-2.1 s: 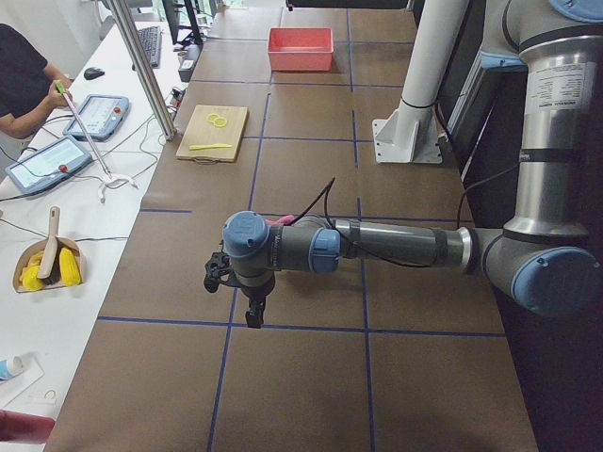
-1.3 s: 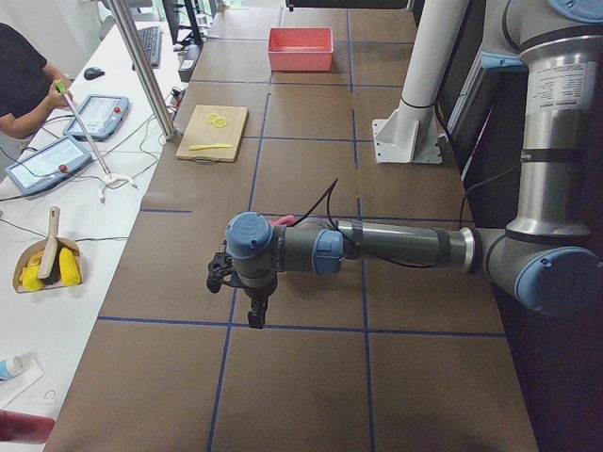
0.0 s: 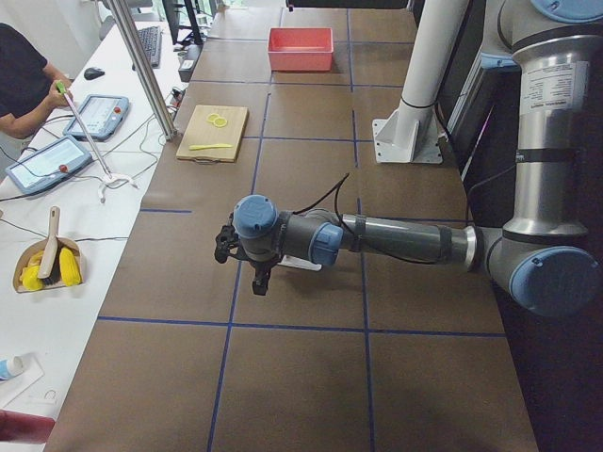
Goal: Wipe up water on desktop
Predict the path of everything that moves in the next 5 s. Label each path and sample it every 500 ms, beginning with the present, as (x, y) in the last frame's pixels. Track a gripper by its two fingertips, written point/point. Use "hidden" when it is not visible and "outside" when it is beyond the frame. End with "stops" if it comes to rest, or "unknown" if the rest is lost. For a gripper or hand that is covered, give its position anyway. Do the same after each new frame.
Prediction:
pink cloth: hidden hidden (284, 236) (283, 236) (282, 235) (276, 205) (274, 161) (282, 138) (284, 128) (286, 119) (291, 114)
robot's left gripper: (265, 282)/(272, 252) (265, 252)/(272, 226) (270, 245)/(276, 223) (271, 240)/(275, 226) (273, 230)/(273, 229) (271, 197)/(271, 196) (268, 148)/(268, 147) (279, 125)/(279, 124) (282, 112)/(282, 112) (283, 105)/(283, 105) (290, 100)/(289, 100)
robot's right gripper: (293, 12)/(291, 6) (293, 13)/(291, 6) (293, 14)/(291, 8) (294, 14)/(291, 8) (294, 15)/(291, 8) (293, 16)/(290, 10) (289, 22)/(284, 16) (284, 40)/(279, 35) (293, 64)/(287, 58) (304, 85)/(295, 79) (312, 96)/(302, 89)

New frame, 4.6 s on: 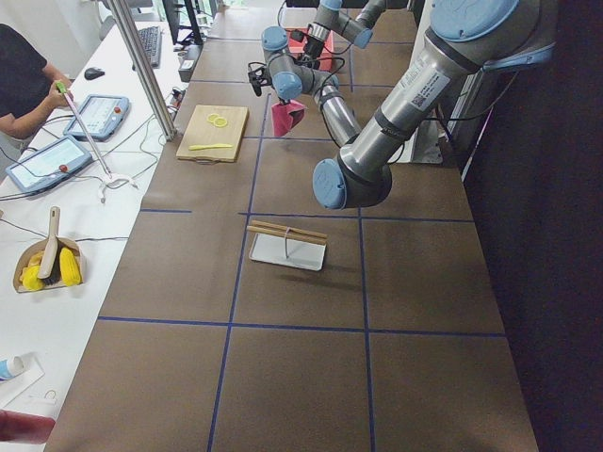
pink cloth: (286, 117) (292, 113) (298, 109) (303, 106) (305, 105) (308, 101) (312, 98) (314, 92) (315, 84) (313, 101) (313, 113)
robot's left gripper: (284, 104)/(284, 104) (291, 100)/(291, 99) (298, 96)/(298, 95) (304, 90)/(303, 90) (306, 89)/(306, 89) (307, 90)/(305, 85) (300, 97)/(294, 81) (285, 111)/(280, 94) (268, 132)/(265, 114) (259, 150)/(258, 131) (251, 178)/(253, 159)
robot's right gripper: (307, 89)/(297, 83) (313, 98)/(302, 90) (314, 101)/(303, 92) (313, 103)/(303, 94) (310, 103)/(304, 97) (306, 100)/(305, 99) (310, 91)/(309, 90) (316, 85)/(316, 84) (312, 81)/(312, 80) (309, 101)/(309, 100) (308, 122)/(308, 121)

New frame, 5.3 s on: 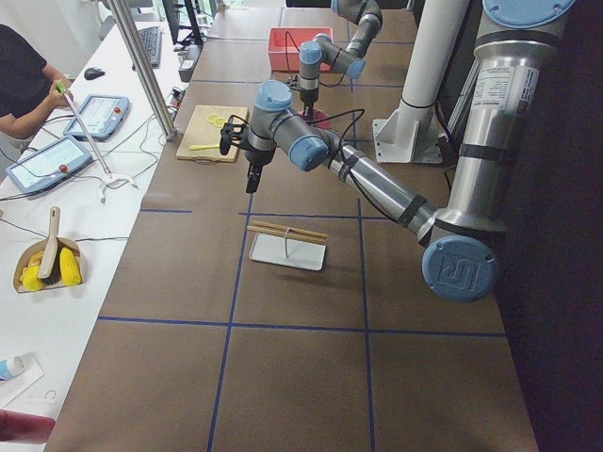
pink cloth: (314, 121) (314, 114) (315, 107) (316, 101) (316, 98) (316, 96) (313, 81) (307, 47) (302, 21) (301, 30) (300, 38)
robot's left gripper: (250, 191)/(253, 171) (247, 210)/(253, 190) (248, 222)/(255, 202) (248, 224)/(256, 203) (249, 226)/(256, 205) (249, 226)/(256, 206) (249, 226)/(256, 205) (248, 226)/(256, 205) (249, 227)/(257, 205) (260, 239)/(267, 213) (256, 278)/(267, 250)
robot's right gripper: (308, 125)/(309, 124) (313, 102)/(313, 101) (313, 87)/(313, 86) (314, 103)/(314, 102) (315, 121)/(315, 120) (315, 113)/(315, 112) (312, 81)/(312, 80) (302, 37)/(302, 37) (302, 19)/(302, 18) (302, 21)/(301, 19) (300, 17)/(300, 9)

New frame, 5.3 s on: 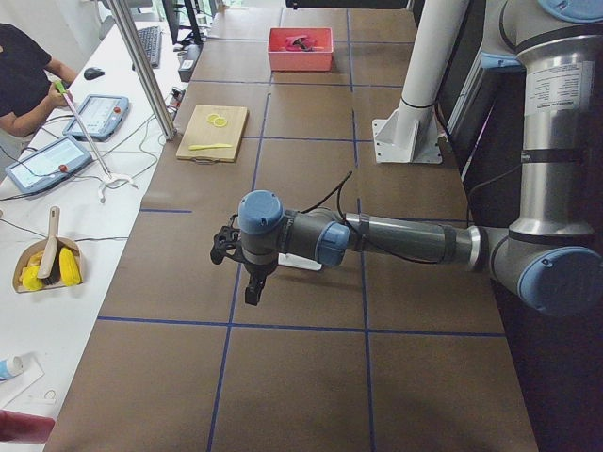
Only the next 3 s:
robot's left gripper: (257, 303)/(267, 272) (269, 316)/(276, 283) (276, 314)/(281, 280) stops

